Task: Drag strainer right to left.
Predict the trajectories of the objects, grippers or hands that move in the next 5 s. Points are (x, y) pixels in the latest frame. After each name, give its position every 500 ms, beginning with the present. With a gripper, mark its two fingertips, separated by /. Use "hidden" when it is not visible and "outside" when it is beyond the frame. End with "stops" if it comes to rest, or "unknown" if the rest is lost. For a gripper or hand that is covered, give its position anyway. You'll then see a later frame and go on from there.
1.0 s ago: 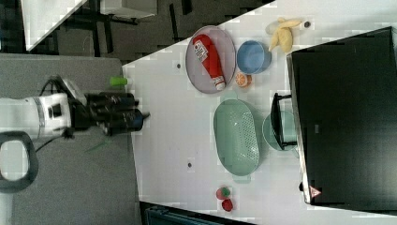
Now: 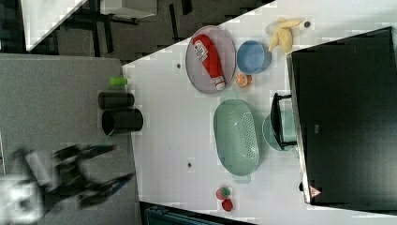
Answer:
green oval strainer: (236, 137) (236, 137) (235, 137) (231, 138) (226, 138) (217, 139) (200, 139) (189, 140) (183, 141) (176, 142) (166, 143)
black robot gripper: (116, 147)/(134, 175) (179, 136)/(189, 163) (227, 129)/(231, 154) (224, 129)/(228, 154) (222, 129)/(225, 153) (215, 129)/(217, 152) (199, 129)/(200, 150) (188, 130)/(189, 150) (181, 131)/(182, 151) (175, 133)/(175, 152) (165, 135)/(166, 155)

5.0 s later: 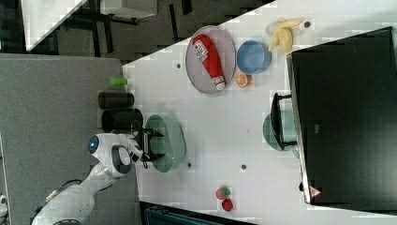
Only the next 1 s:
black robot gripper: (164, 135)/(165, 155) (162, 141)/(163, 160) (129, 115)/(138, 138)

